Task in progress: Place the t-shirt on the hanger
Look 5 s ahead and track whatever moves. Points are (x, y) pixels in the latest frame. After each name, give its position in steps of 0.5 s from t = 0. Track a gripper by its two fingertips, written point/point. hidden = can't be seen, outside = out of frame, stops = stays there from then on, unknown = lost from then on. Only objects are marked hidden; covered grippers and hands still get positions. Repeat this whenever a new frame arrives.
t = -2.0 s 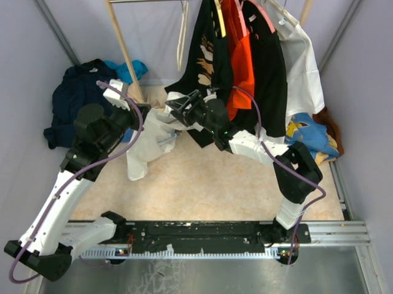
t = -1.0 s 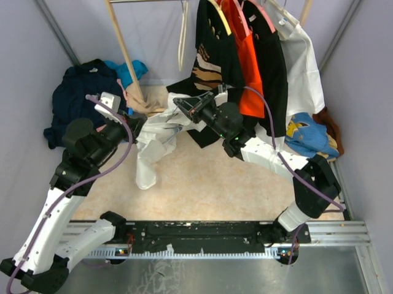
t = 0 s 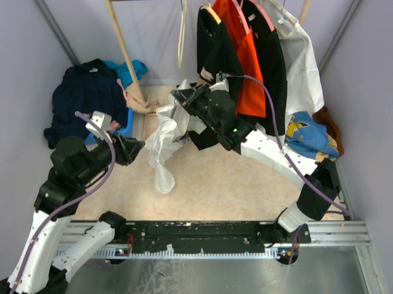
white t-shirt with blue print: (174, 129) (174, 124) (174, 123) (174, 125) (174, 127) (174, 129) (175, 132) (177, 139) stops
grey hanger with metal hook: (176, 106) (174, 98) (173, 97) (174, 99) (175, 100) (177, 100) (177, 101) (178, 103) stops
cream plastic hanger: (182, 32) (186, 32) (187, 32) (186, 33) (189, 32) stops
black t-shirt with hands print: (216, 76) (209, 73) stops
robot's left gripper: (138, 140)/(145, 142) (140, 157)/(156, 161) (141, 158)/(158, 159) (151, 155)/(166, 157) (161, 160)/(161, 160) (160, 162)/(160, 162) (173, 171)/(173, 171) (177, 188)/(178, 189) (159, 169)/(178, 174) (153, 155)/(175, 157) (156, 141)/(172, 142)
robot's right gripper: (173, 92)/(173, 93) (170, 78)/(170, 78) (169, 81)/(169, 81) (169, 82)/(170, 83) (172, 83)/(172, 84) (176, 81)/(176, 82) (176, 81)/(176, 82) (178, 83)/(178, 84) (178, 86)/(179, 86) stops

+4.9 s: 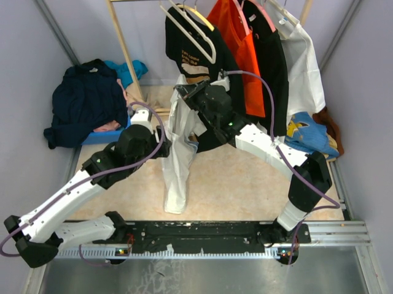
white t-shirt with blue print: (178, 142) (179, 142) (179, 142) (178, 142) (176, 141) (174, 137) (168, 128) (162, 107) (162, 92) (161, 81) (159, 77)
grey hanger with metal hook: (177, 105) (177, 106) (177, 106) (177, 106) (177, 106) (173, 106) (162, 100) (152, 64) (148, 40) (144, 24) (140, 19)
robot's left gripper: (153, 143)/(170, 143) (164, 137)/(177, 139) (166, 139)/(180, 140) (171, 139)/(179, 139) (174, 132)/(174, 132) (166, 130)/(166, 130) (155, 127)/(155, 127) (141, 99)/(141, 99) (144, 66)/(144, 66) (135, 52)/(135, 52) (136, 48)/(136, 48)
robot's right gripper: (177, 87)/(177, 87) (177, 88)/(178, 88) (177, 87)/(177, 88) (177, 87)/(177, 88) (177, 86)/(178, 86) (172, 83)/(173, 85) (171, 84)/(180, 96) (192, 102)/(203, 111) (216, 122)/(228, 126) (217, 136)/(230, 140) (215, 139)/(228, 143)

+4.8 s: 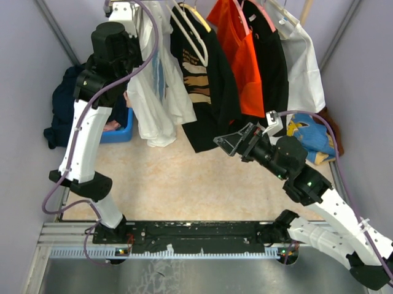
grey hanger with metal hook: (141, 20) (140, 18) (141, 19) (144, 23) (144, 23) (144, 28) stops
robot's left gripper: (134, 47)/(134, 47) (134, 44)/(134, 44) (136, 43)/(136, 43) (141, 50)/(141, 50) (141, 50)/(141, 50) (125, 45)/(143, 43) (105, 78)/(123, 75) (126, 121)/(142, 118) (141, 126)/(160, 124) (150, 107)/(150, 107) (129, 93)/(129, 93)
robot's right gripper: (216, 138)/(229, 142) (213, 141)/(226, 145) (209, 142)/(223, 146) (208, 141)/(222, 145) (208, 141)/(222, 145) (208, 142)/(222, 146) (209, 145)/(223, 148) (202, 145)/(217, 145) (201, 153)/(216, 153) (202, 156)/(217, 156) (203, 157)/(218, 157)

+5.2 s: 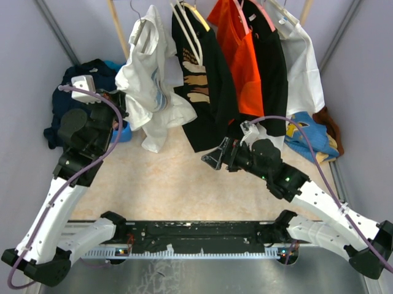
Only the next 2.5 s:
robot's left gripper: (124, 89)/(124, 89) (123, 94)/(134, 92) (114, 96)/(128, 94) (115, 123)/(135, 119) (109, 125)/(130, 116) (132, 139)/(151, 136)
robot's right gripper: (203, 157)/(218, 157) (203, 158)/(218, 158) (198, 154)/(214, 150) (199, 161)/(217, 158) (195, 167)/(213, 164) (214, 168)/(233, 165)

